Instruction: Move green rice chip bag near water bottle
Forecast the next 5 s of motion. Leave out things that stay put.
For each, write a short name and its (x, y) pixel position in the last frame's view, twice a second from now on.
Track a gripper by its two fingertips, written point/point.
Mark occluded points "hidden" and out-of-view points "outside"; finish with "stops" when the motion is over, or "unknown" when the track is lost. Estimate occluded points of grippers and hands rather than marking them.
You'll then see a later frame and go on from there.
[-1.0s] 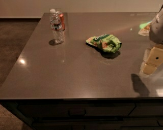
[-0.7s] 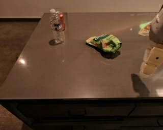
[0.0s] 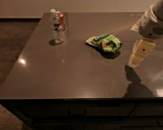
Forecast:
green rice chip bag: (105, 43) (105, 43) (105, 43) (105, 43) (105, 43) (105, 43) (105, 43) (104, 41) (101, 39) (93, 37) (84, 38)
robot gripper: (131, 66)/(131, 30) (122, 58)/(126, 27) (114, 53)/(121, 27) (110, 52)/(118, 29) (109, 51)/(116, 31) (107, 49)/(114, 33) (107, 47)/(111, 37) (107, 45)/(109, 40) (105, 42)/(107, 39) (97, 41)/(99, 37) (89, 41)/(91, 38)

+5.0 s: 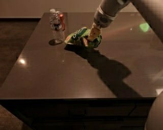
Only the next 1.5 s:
green rice chip bag: (84, 38) (79, 40) (76, 42) (77, 43)
robot gripper: (89, 41)/(91, 38) (85, 43)/(87, 40) (82, 45)/(84, 41) (81, 47)/(84, 38)

